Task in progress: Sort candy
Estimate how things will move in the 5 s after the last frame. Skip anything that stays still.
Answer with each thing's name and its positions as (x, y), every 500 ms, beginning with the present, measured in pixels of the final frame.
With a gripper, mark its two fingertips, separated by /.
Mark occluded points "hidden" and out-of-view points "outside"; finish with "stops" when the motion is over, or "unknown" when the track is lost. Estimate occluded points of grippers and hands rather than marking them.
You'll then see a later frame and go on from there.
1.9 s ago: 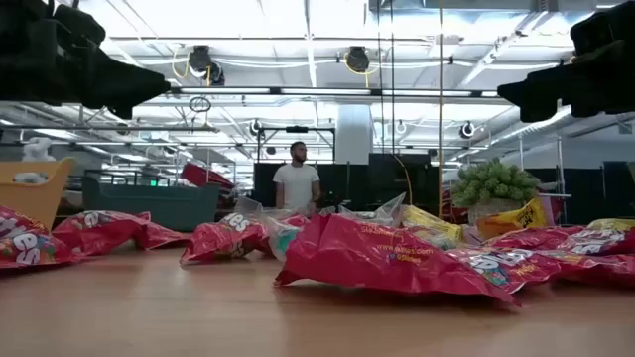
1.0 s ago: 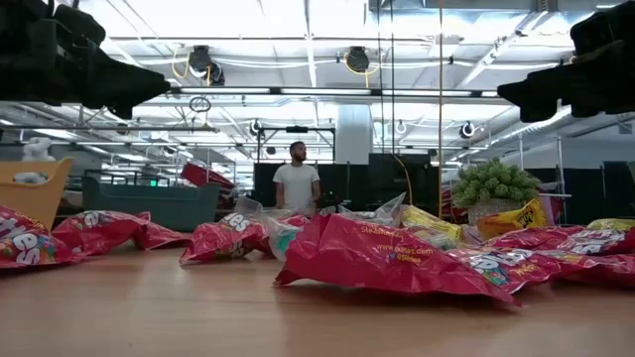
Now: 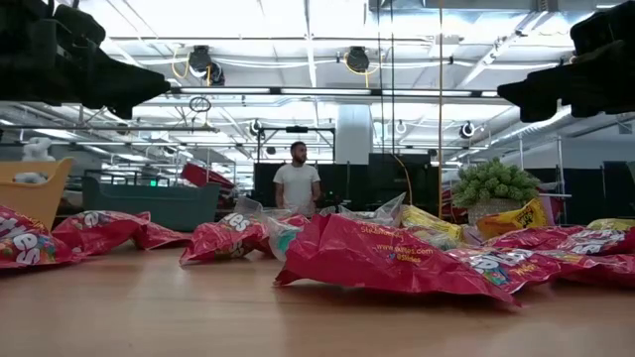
robot's left gripper: (171, 88)/(164, 81) (171, 88)/(164, 81) (171, 88)/(164, 81) (173, 75)/(168, 61) (167, 38)/(162, 21) (183, 95)/(188, 88) (256, 114)/(264, 107) (285, 124)/(296, 114) (255, 132)/(264, 129) (176, 159)/(182, 158) (156, 186)/(159, 185)

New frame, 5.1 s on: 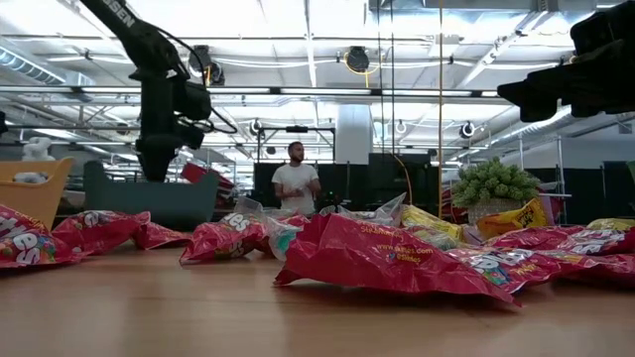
blue-gray plastic basket: (151, 201) (154, 206) (187, 202) (232, 200) (269, 197) (291, 191) (297, 192) (299, 202) stops
robot's left gripper: (153, 189)/(157, 190) (158, 189)/(158, 189) (181, 177)/(181, 177) (206, 191)/(207, 191) (259, 173)/(260, 173) (262, 163)/(263, 163) (264, 168)/(265, 168) (258, 185)/(263, 185) (258, 170)/(269, 169) (184, 111)/(193, 112) (83, 105)/(95, 104)

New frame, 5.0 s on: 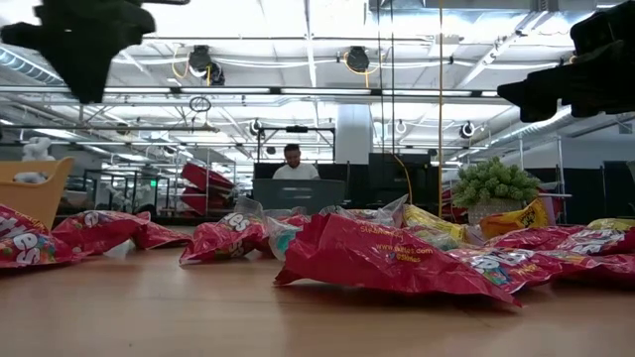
yellow plastic basket: (22, 196) (22, 196) (23, 197) (25, 197) (26, 197) (27, 197) (23, 200) (25, 197) (22, 195) (45, 154) (121, 171)
robot's left gripper: (83, 105)/(95, 104) (47, 113)/(44, 111) (71, 128)/(59, 125) (56, 163)/(38, 161) (60, 166)/(42, 164) (78, 156)/(61, 155) (75, 176)/(60, 175) (67, 187)/(49, 186) (40, 198)/(37, 198) (98, 147)/(97, 147) (190, 154)/(190, 154)

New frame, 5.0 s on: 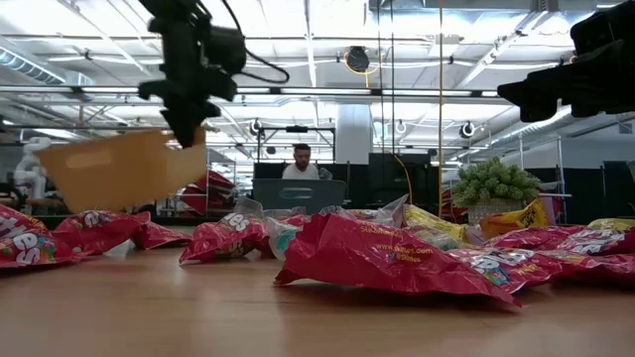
yellow plastic basket: (121, 171) (185, 196) (195, 203) stops
robot's left gripper: (190, 154)/(190, 154) (229, 181)/(229, 181) (239, 197)/(238, 197) (241, 197)/(240, 196) (237, 196)/(236, 195) (241, 169)/(239, 169) (255, 121)/(256, 120) (254, 95)/(255, 93) (216, 103)/(217, 100) (202, 97)/(203, 93) (202, 98)/(204, 95)
robot's right gripper: (524, 81)/(497, 92) (524, 81)/(497, 92) (524, 81)/(497, 92) (524, 81)/(497, 92) (524, 81)/(497, 92) (524, 81)/(497, 92) (524, 81)/(497, 92) (524, 81)/(497, 92) (524, 82)/(497, 92) (524, 72)/(497, 90) (520, 61)/(500, 100)

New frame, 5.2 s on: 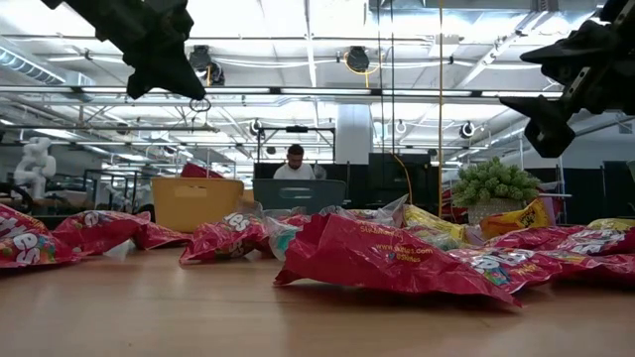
red Skittles bag with white logo: (502, 269) (502, 269) (502, 269) (502, 269) (502, 269) (502, 269) (510, 271) (522, 275) stops
yellow candy bag: (433, 226) (433, 226) (433, 226) (433, 226) (433, 226) (433, 226) (442, 232) (452, 240) stops
yellow Sour Patch bag: (514, 220) (514, 220) (514, 220) (514, 220) (514, 220) (515, 220) (532, 220) (556, 220) stops
robot's right gripper: (518, 62)/(500, 101) (492, 71)/(484, 105) (443, 60)/(450, 82) (396, 98)/(416, 107) (396, 180)/(428, 181) (383, 238)/(416, 238) (426, 241)/(469, 234) (452, 123)/(499, 130) (572, 89)/(572, 98) outside outside

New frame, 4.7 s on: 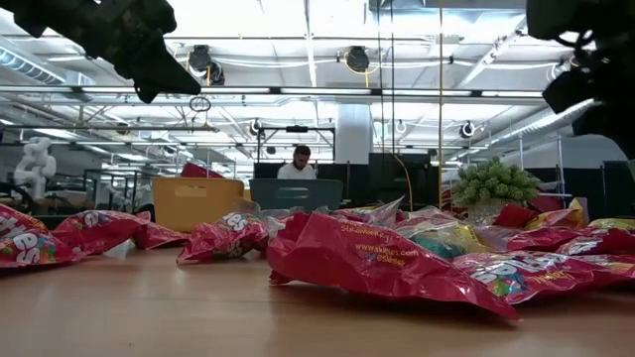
green plastic basket: hidden hidden hidden (550, 77) (431, 120) (405, 153) (402, 183) (400, 202) stops
robot's right gripper: outside outside outside (480, 65)/(480, 65) (394, 110)/(394, 110) (382, 190)/(382, 190) (377, 206)/(377, 206) (374, 206)/(374, 206) (377, 206)/(376, 206) (380, 168)/(381, 169) (387, 121)/(392, 126)

